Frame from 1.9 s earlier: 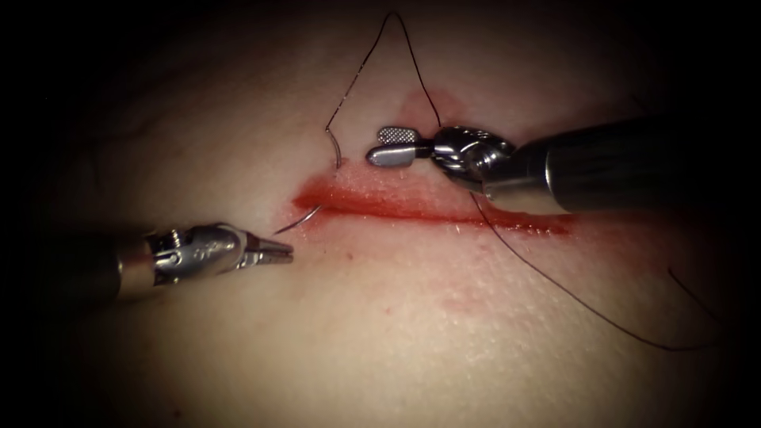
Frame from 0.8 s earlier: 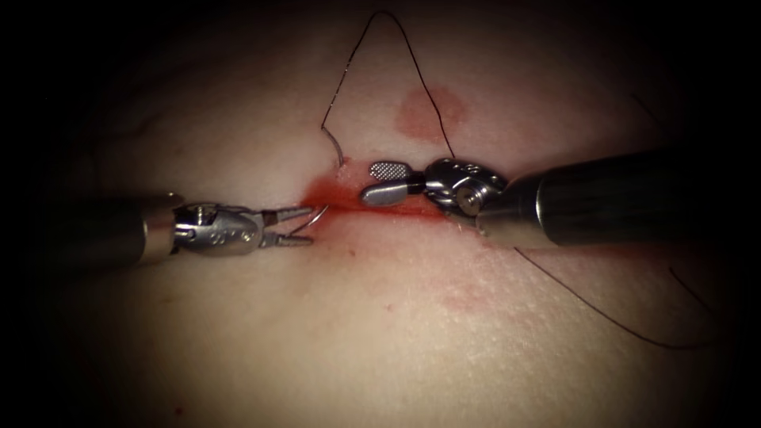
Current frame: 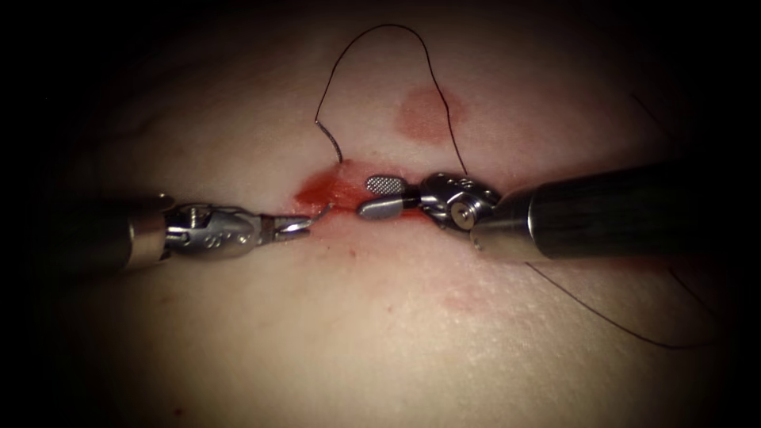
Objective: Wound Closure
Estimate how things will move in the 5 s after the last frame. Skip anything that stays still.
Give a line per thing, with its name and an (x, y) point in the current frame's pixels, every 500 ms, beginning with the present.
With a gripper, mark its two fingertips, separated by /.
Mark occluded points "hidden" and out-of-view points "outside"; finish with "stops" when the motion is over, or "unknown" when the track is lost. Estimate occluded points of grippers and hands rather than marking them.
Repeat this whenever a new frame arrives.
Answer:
left gripper: (310, 219)/(309, 232) (263, 244)/(263, 256) (291, 219)/(288, 240) (326, 239)/(316, 285) (332, 225)/(323, 267) (328, 224)/(321, 264) (326, 231)/(322, 255) (320, 248)/(320, 259) (297, 251)/(297, 277) (292, 209)/(299, 253) (327, 214)/(344, 245)
right gripper: (366, 183)/(357, 210) (365, 187)/(357, 214) (362, 188)/(354, 216) (363, 190)/(354, 218) (367, 191)/(359, 220) (367, 191)/(359, 220) (366, 194)/(357, 223) stops

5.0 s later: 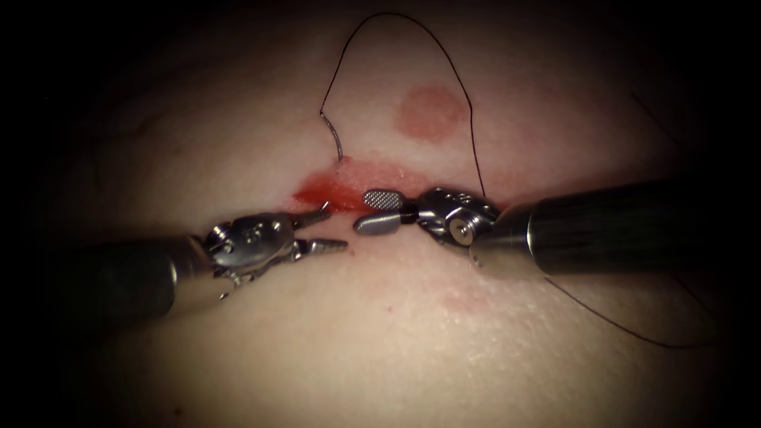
curved suture needle: (323, 178) (323, 178) (326, 185) (324, 203) (321, 214) (320, 209) (320, 209) (320, 209) (319, 209) (318, 209) (320, 223)
left gripper: (329, 214)/(347, 245) (317, 210)/(336, 240) (319, 212)/(333, 239) (314, 238)/(318, 253) (304, 250)/(308, 266) (287, 213)/(305, 261) (283, 231)/(297, 276) (306, 236)/(315, 263) (308, 231)/(318, 264) (300, 223)/(313, 269) (310, 240)/(316, 263)
right gripper: (363, 197)/(354, 226) (366, 198)/(357, 227) (367, 201)/(358, 230) (367, 203)/(358, 230) (365, 203)/(357, 231) (364, 205)/(354, 233) (362, 207)/(352, 236) (363, 209)/(354, 237) (363, 211)/(354, 239) stops

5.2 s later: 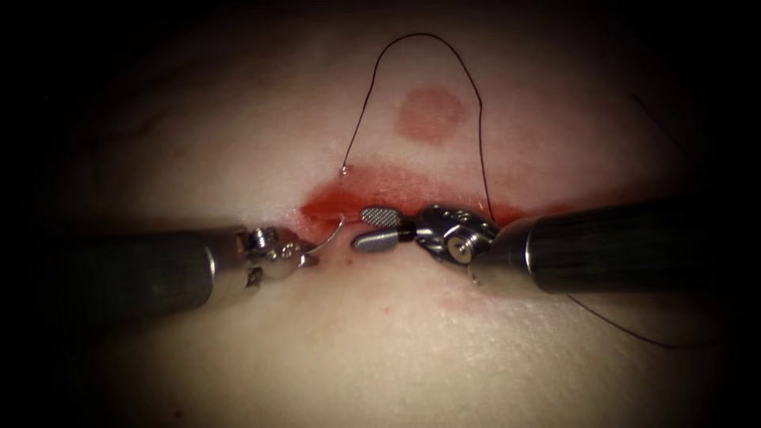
curved suture needle: (321, 227) (293, 269) (273, 227) (289, 167) (304, 157) (310, 171) (312, 172) (311, 173) (310, 176) (309, 178) (305, 186)
black suture thread: (491, 195) (489, 209) (482, 217) stops
left gripper: (314, 246)/(317, 260) (268, 294)/(269, 305) (251, 252)/(251, 265) (268, 193)/(269, 208) (282, 185)/(284, 201) (288, 200)/(290, 216) (285, 200)/(288, 216) (286, 200)/(288, 215) (288, 200)/(290, 215) stops
right gripper: (360, 215)/(352, 244) (361, 216)/(353, 244) (357, 219)/(346, 248) (346, 189)/(331, 219) (343, 164)/(323, 195) (330, 149)/(312, 175) (348, 146)/(326, 172) (345, 147)/(323, 174) (335, 149)/(315, 175) (325, 150)/(306, 177) (327, 151)/(303, 178)

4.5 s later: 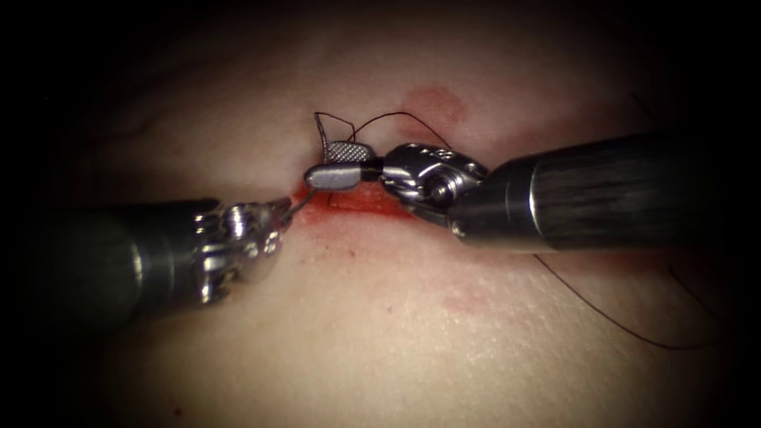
curved suture needle: (309, 178) (305, 186) (301, 194) (301, 197) (316, 215) (330, 231) (332, 233) (340, 235) (356, 221) (374, 213) (392, 221)
left gripper: (290, 201)/(293, 215) (291, 204)/(294, 219) (292, 208)/(294, 222) (293, 208)/(295, 223) (308, 227)/(311, 240) (323, 245)/(326, 257) (325, 248)/(328, 258) (331, 250)/(335, 267) (354, 256)/(365, 303) (359, 249)/(376, 318) (312, 201)/(331, 261)
right gripper: (325, 150)/(306, 177) (327, 151)/(303, 178) (329, 152)/(301, 179) (328, 146)/(299, 174) (334, 160)/(304, 186) (339, 180)/(309, 204) (335, 204)/(307, 227) (329, 204)/(304, 225) (332, 167)/(316, 183) (339, 134)/(329, 148) (353, 122)/(343, 137)

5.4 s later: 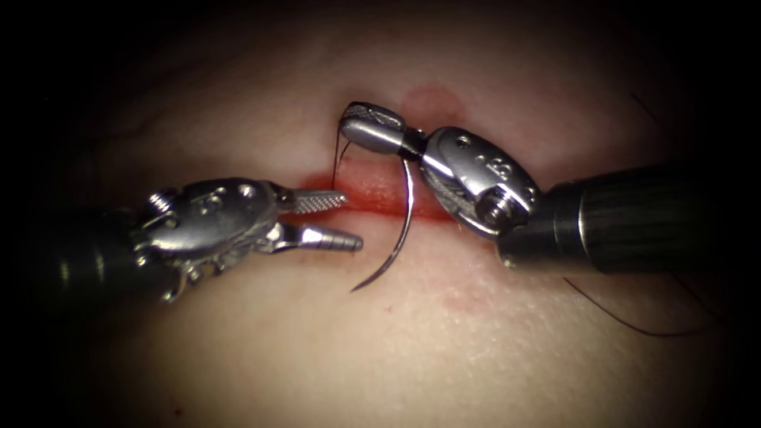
curved suture needle: (391, 221) (362, 221) (339, 222) (340, 229) (335, 225) (328, 220) (352, 213) (350, 180) (346, 195) (416, 322) (416, 322)
black suture thread: (482, 212) (476, 210) (472, 208) (472, 209) (469, 205) (468, 203) (473, 193) (471, 180) (471, 180) (490, 205) (490, 203)
left gripper: (346, 199)/(363, 244) (368, 227)/(378, 266) (379, 246)/(384, 280) (351, 228)/(356, 265) (360, 242)/(364, 282) (358, 253)/(361, 273) (383, 253)/(388, 265) (370, 245)/(375, 256) (352, 222)/(359, 233) (363, 240)/(378, 257) (366, 269)/(386, 300)
right gripper: (348, 108)/(340, 125) (317, 114)/(310, 133) (291, 120)/(285, 142) (288, 127)/(283, 151) (281, 126)/(276, 152) (276, 126)/(272, 152) (302, 87)/(281, 157) (356, 120)/(334, 188) (376, 134)/(344, 195) (386, 139)/(344, 201) (428, 156)/(387, 228)

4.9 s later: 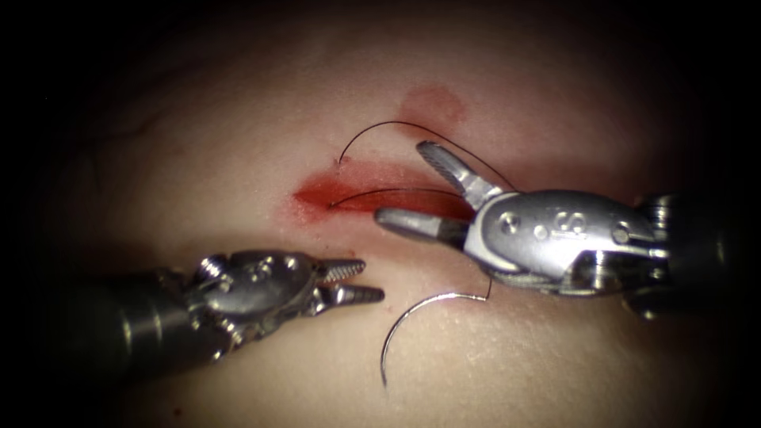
curved suture needle: (416, 322) (416, 322) (416, 322) (416, 322) (416, 322) (416, 322) (416, 322) (416, 322) (413, 325) (408, 330) (403, 335)
black suture thread: (490, 203) (490, 203) (490, 203) (490, 203) (490, 203) (490, 203) (490, 203) (490, 203) (491, 208) (493, 215) (495, 222)
left gripper: (364, 266)/(384, 295) (373, 281)/(395, 320) (383, 295)/(407, 345) (391, 306)/(421, 357) (389, 313)/(422, 361) (381, 319)/(409, 363) (377, 321)/(401, 362) (376, 321)/(397, 360) (376, 322)/(393, 353) (378, 322)/(389, 344) (380, 323)/(385, 334)
right gripper: (419, 145)/(376, 216) (466, 202)/(433, 273) (513, 258)/(491, 329) (531, 276)/(514, 346) (524, 275)/(506, 346) (516, 281)/(498, 353) (514, 285)/(496, 357) (514, 286)/(495, 358) (512, 285)/(494, 358) stops

